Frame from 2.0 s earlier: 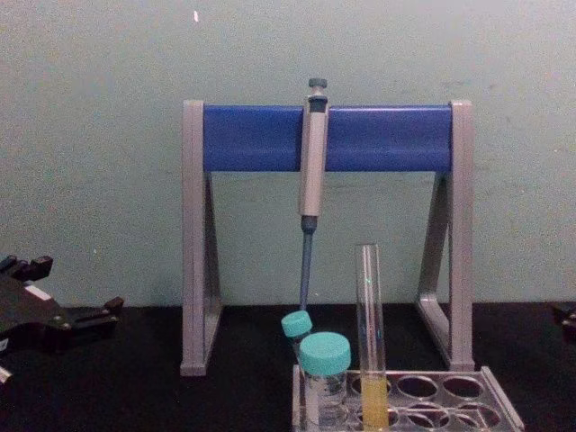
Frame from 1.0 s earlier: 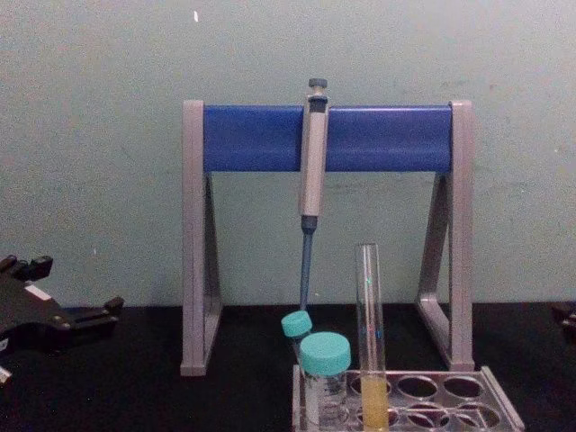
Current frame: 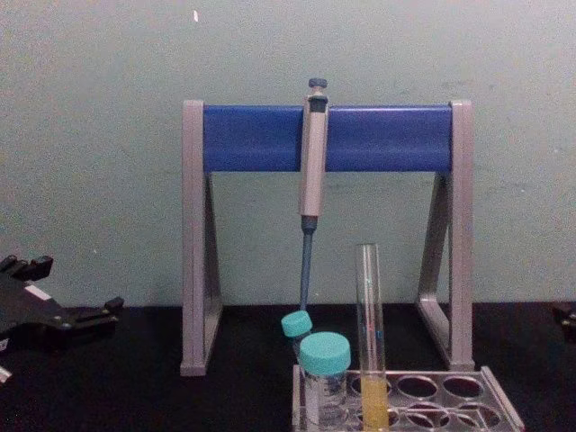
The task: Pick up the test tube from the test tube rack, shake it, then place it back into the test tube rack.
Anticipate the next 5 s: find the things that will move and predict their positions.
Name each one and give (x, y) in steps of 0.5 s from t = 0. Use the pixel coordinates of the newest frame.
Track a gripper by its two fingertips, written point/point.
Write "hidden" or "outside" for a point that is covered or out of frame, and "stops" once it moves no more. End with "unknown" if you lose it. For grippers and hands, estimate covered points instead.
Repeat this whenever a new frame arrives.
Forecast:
robot's right gripper: (560, 309)/outside (560, 309)/outside (562, 313)/outside (540, 342)/outside (465, 350)/(519, 317) (397, 328)/(451, 299) (347, 315)/(405, 290) (330, 320)/(388, 295) (328, 319)/(386, 294) (334, 314)/(379, 295) (351, 308)/(367, 301)

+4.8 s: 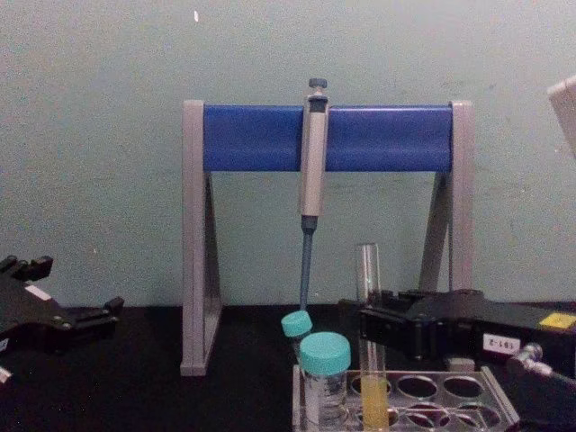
glass test tube with yellow liquid: (372, 346) (372, 345) (373, 335) (379, 321) (391, 256) (393, 199) (388, 169) (423, 182) (434, 206) (397, 199) (428, 193)
robot's right gripper: (343, 310)/(371, 298) (353, 307)/(367, 301) (355, 306)/(369, 300) (359, 278)/(373, 272) (378, 202)/(392, 197) (385, 127)/(398, 123) (374, 118)/(388, 114) (409, 117)/(423, 113) (428, 159)/(442, 156) (377, 139)/(391, 136) (403, 138)/(417, 134)

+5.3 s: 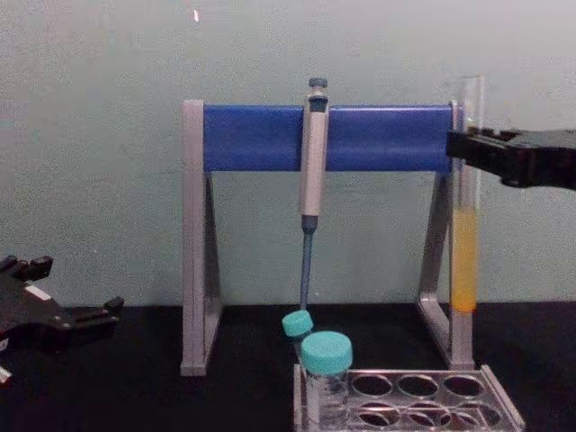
glass test tube with yellow liquid: (467, 194) (441, 193) (415, 191) (419, 191) (437, 219) (429, 225) (421, 206) (414, 203) (408, 225) (402, 247) (395, 267)
robot's right gripper: (451, 139)/(466, 135) (405, 166)/(419, 162) (377, 139)/(392, 136) (401, 135)/(416, 132) (452, 161)/(466, 157) (375, 153)/(390, 150) (400, 139)/(415, 136) (404, 138)/(419, 135) (398, 133)/(413, 130) (390, 174)/(405, 169) (380, 207)/(394, 201)

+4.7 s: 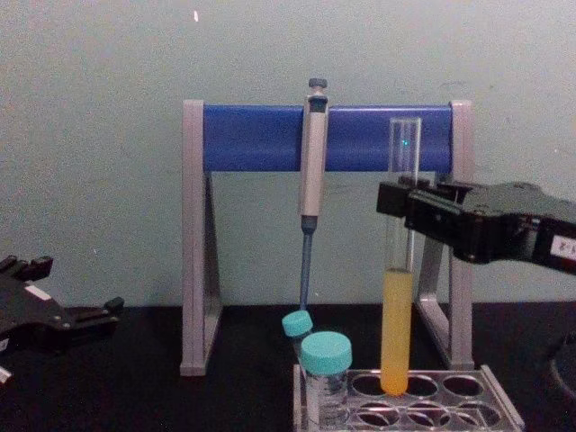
glass test tube with yellow liquid: (400, 256) (392, 275) (390, 293) (388, 306) (384, 323) (380, 340) (379, 347) (375, 347) (364, 346) stops
robot's right gripper: (385, 193)/(399, 187) (378, 212)/(393, 207) (377, 231)/(391, 224) (374, 248)/(388, 240) (368, 276)/(383, 268) (363, 302)/(377, 293) (364, 314)/(379, 305) (364, 317)/(380, 307) (346, 326)/(391, 297) (340, 331)/(399, 293) (383, 176)/(447, 152)

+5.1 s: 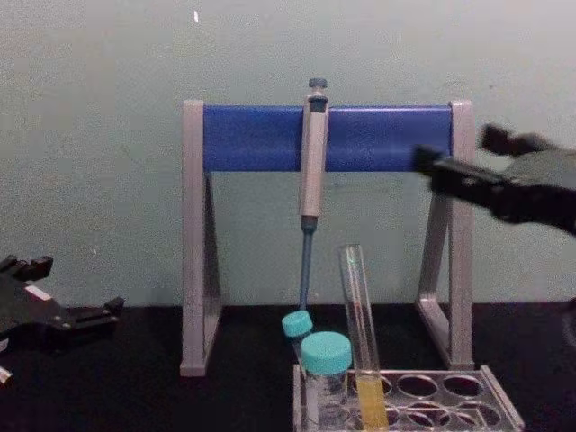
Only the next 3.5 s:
robot's right gripper: (421, 153)/(490, 132) (527, 263)/outside (520, 331)/outside (521, 325)/outside stops

